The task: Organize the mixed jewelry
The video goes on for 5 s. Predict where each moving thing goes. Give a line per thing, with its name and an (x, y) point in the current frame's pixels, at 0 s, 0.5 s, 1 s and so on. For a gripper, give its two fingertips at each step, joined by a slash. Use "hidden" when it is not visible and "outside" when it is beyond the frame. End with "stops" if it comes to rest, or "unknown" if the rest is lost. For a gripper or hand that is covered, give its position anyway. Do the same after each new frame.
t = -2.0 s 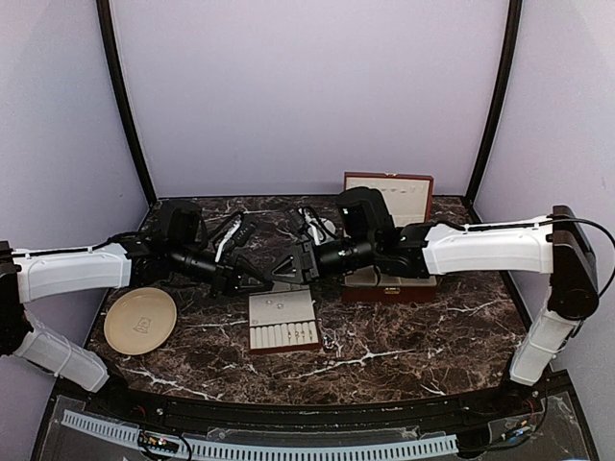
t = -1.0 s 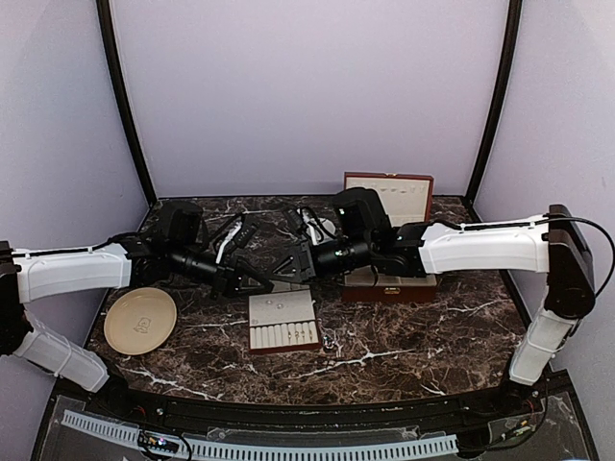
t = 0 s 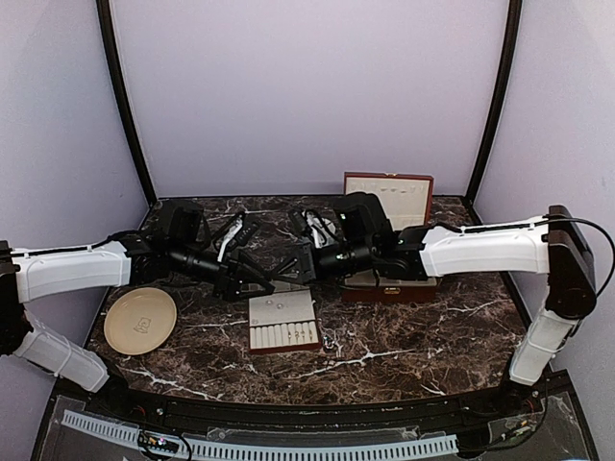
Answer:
small silver earring: (270, 278) (286, 275) (275, 302) (261, 306) (258, 312) (258, 314) (259, 316) hidden hidden hidden hidden
robot's left gripper: (271, 279)/(272, 291) (237, 239)/(246, 250) (233, 289)/(243, 290) (243, 311)/(250, 310) (246, 310)/(253, 308) stops
robot's right gripper: (272, 276)/(275, 276) (287, 274)/(291, 274) (276, 302)/(281, 300) (260, 305)/(264, 304) (260, 312)/(265, 310) (260, 316)/(264, 314) stops

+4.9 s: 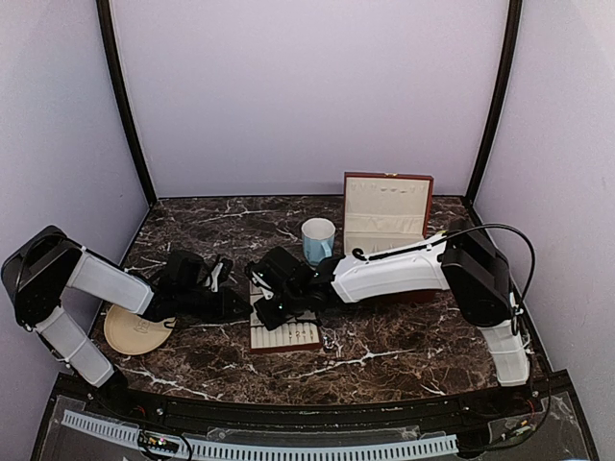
robot's left gripper: (248, 310)/(252, 309) (248, 311)/(252, 309) (249, 311)/(252, 310) (248, 312)/(252, 311) (248, 312)/(252, 311) (248, 312)/(252, 311) (248, 312)/(252, 311) (249, 312)/(252, 311) (246, 308)/(254, 306) (235, 257)/(249, 255) (210, 260)/(230, 257)
robot's right gripper: (260, 317)/(264, 315) (256, 321)/(265, 315) (252, 323)/(271, 312) (258, 309)/(267, 305) (260, 308)/(264, 307) (260, 310)/(263, 308) (260, 311)/(263, 309) (262, 314)/(265, 313) (260, 314)/(270, 310) (276, 270)/(299, 264) (320, 266)/(345, 263)

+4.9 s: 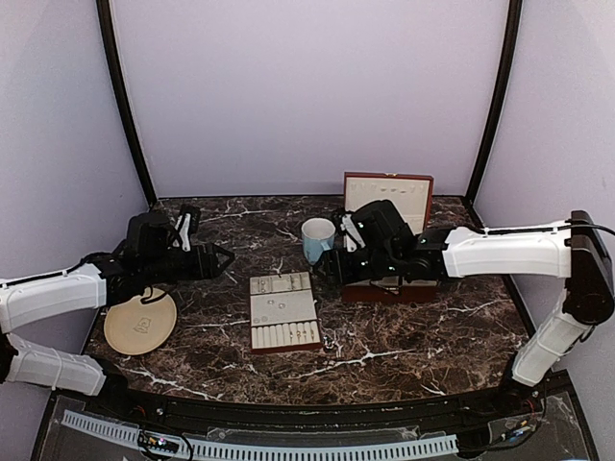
red-brown jewelry box: (388, 240) (388, 240) (388, 240) (388, 240) (388, 240) (390, 253) (390, 262) stops
robot's left gripper: (214, 258)/(233, 256) (172, 221)/(192, 215) (160, 214)/(181, 210) stops
robot's right gripper: (314, 268)/(340, 264) (354, 281)/(376, 279) (388, 281)/(410, 284) (389, 265)/(407, 266) (393, 276)/(405, 275) (389, 291)/(401, 290) (392, 308)/(405, 306) (370, 276)/(387, 274) (321, 334)/(333, 330) (331, 345)/(343, 342) (326, 340)/(339, 337)

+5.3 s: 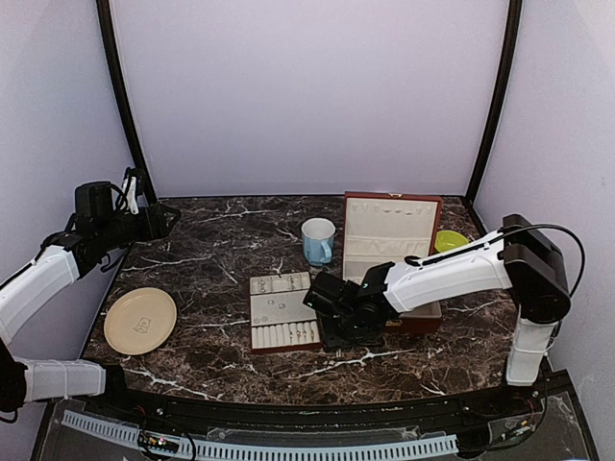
thin silver necklace: hidden hidden (338, 342) (341, 326) (341, 306) (342, 296) (341, 291) (342, 292) (342, 294) (336, 302) (314, 331)
robot's left gripper: (159, 217)/(179, 213) (159, 217)/(179, 213) (165, 217)/(184, 215) (226, 240)/(237, 249) (297, 284)/(305, 300) (324, 289)/(330, 304) (337, 299)/(340, 307) (343, 301)/(345, 306) (342, 302)/(343, 303) (325, 309)/(325, 310) (310, 335)/(310, 335)
robot's right gripper: (333, 338)/(345, 336) (333, 339)/(335, 339) (348, 335)/(349, 335) (344, 307)/(345, 307) (345, 282)/(346, 282) (346, 271)/(347, 271) (345, 269)/(346, 269) (344, 267)/(345, 267) (345, 267)/(346, 267) (351, 282)/(352, 282) (338, 304)/(353, 307)

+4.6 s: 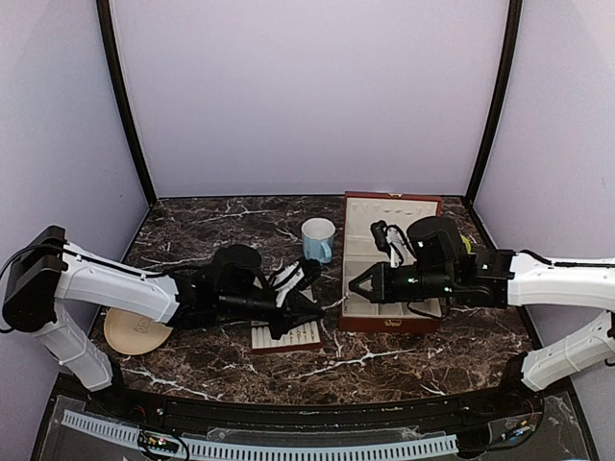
thin silver necklace: (335, 303) (311, 335) (303, 348) (295, 360) (294, 361) (296, 359) (298, 356) (304, 342) (313, 330) stops
robot's left gripper: (323, 314)/(323, 315) (308, 334)/(308, 334) (300, 341)/(300, 342) (295, 344)/(295, 345) (293, 346)/(293, 347) (293, 347)/(293, 347) (293, 347)/(292, 348) (295, 330)/(290, 341) (302, 312)/(302, 327) (308, 320)/(309, 332) (311, 316)/(312, 323)
robot's right gripper: (351, 285)/(351, 286) (337, 306)/(350, 309) (312, 319)/(319, 319) (303, 333)/(304, 331) (294, 338)/(294, 337) (294, 339)/(294, 338) (294, 339)/(294, 339) (302, 326)/(302, 326) (308, 308)/(309, 308) stops

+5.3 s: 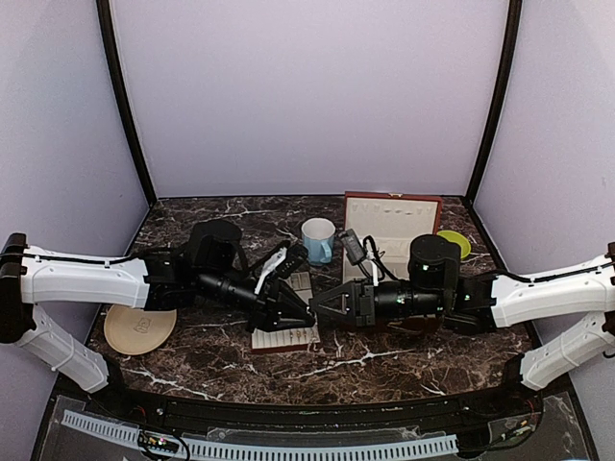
thin silver necklace: (313, 327) (317, 331) (310, 339) (310, 341) (310, 342) (310, 341) (308, 337) (320, 328) (350, 304) (365, 284) (366, 270)
robot's left gripper: (313, 316)/(313, 323) (312, 318)/(312, 320) (311, 323)/(310, 324) (308, 322)/(308, 323) (308, 321)/(308, 322) (309, 321)/(308, 322) (310, 315)/(310, 316) (307, 303)/(307, 304) (344, 276)/(345, 277) (364, 250)/(365, 251) (372, 224)/(373, 224)
robot's right gripper: (311, 305)/(311, 305) (317, 307)/(318, 306) (315, 315)/(320, 312) (319, 325)/(325, 321) (306, 332)/(313, 326) (303, 326)/(309, 321) (300, 318)/(302, 316) (322, 305)/(323, 304) (357, 271)/(358, 270) (376, 250)/(377, 250) (384, 230)/(385, 230)

